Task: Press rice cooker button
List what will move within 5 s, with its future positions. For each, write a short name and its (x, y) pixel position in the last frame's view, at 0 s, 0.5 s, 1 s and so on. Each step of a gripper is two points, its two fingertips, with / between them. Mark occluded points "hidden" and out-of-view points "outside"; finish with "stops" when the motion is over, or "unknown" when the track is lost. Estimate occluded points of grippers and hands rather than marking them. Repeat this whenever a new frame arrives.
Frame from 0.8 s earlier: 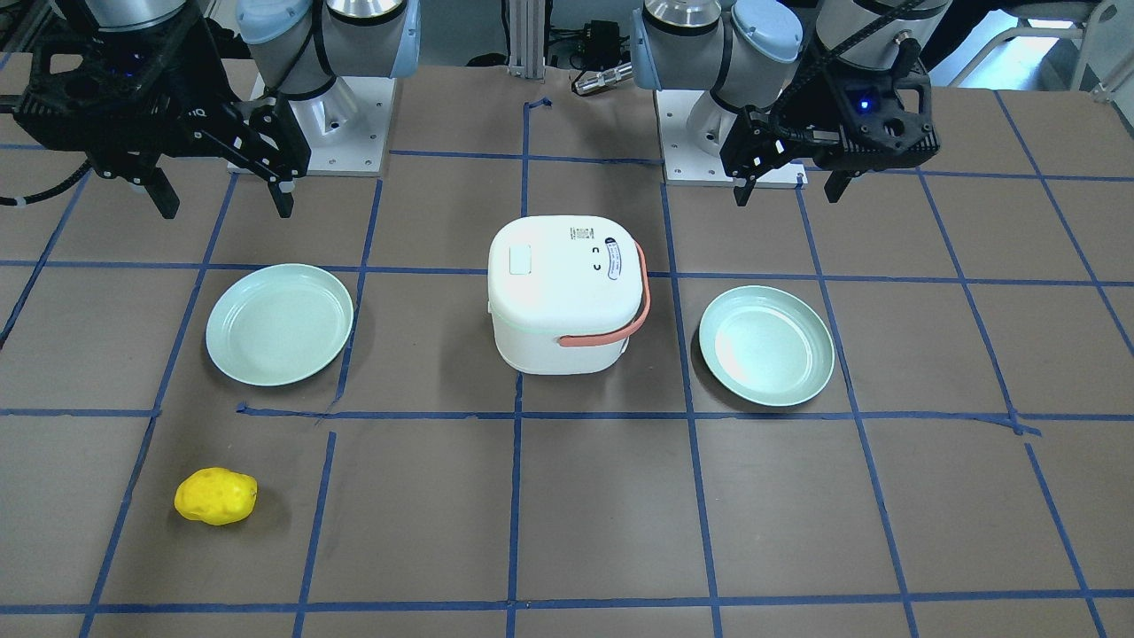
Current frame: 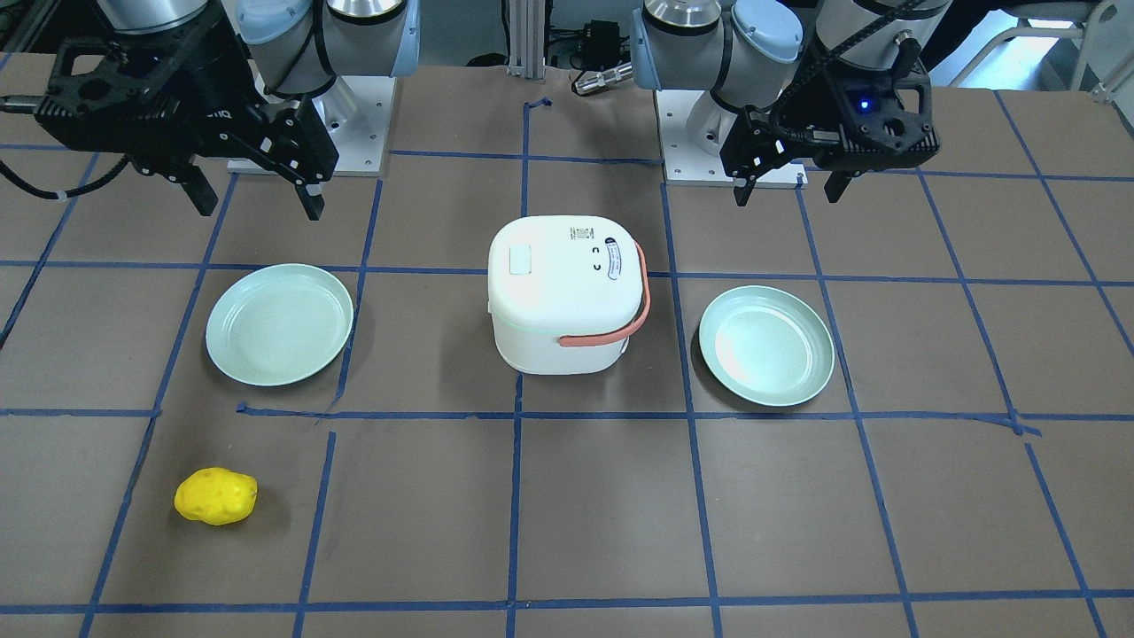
white rice cooker lid: (565, 266) (565, 266) (565, 266) (565, 266) (565, 266) (565, 266) (565, 266) (565, 266) (565, 266) (589, 252) (616, 235)
robot's right gripper: (317, 215)/(219, 210) (421, 234)/(354, 231) (456, 237)/(437, 235) (490, 236)/(481, 236) (515, 243)/(513, 243) (517, 252)/(515, 252) (518, 255)/(516, 255) (517, 260)/(515, 260) (517, 260)/(515, 260) (521, 253)/(491, 252) (479, 240)/(396, 236)

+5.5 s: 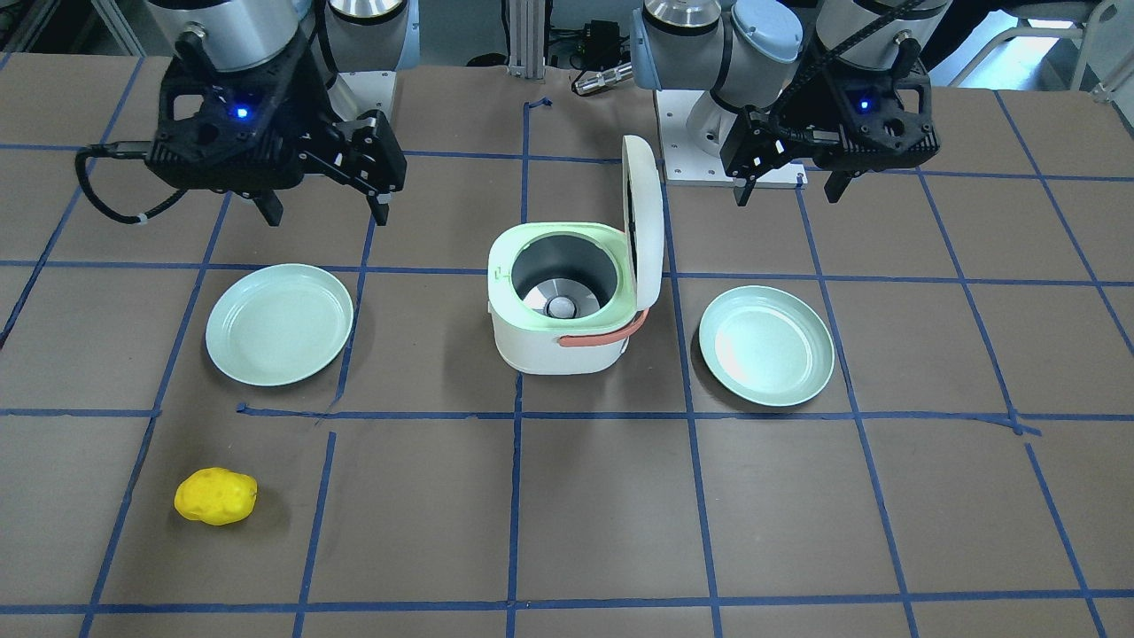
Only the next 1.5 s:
robot's right gripper: (378, 220)/(281, 219) (299, 204)/(196, 206) (279, 203)/(174, 202) (272, 227)/(167, 222)

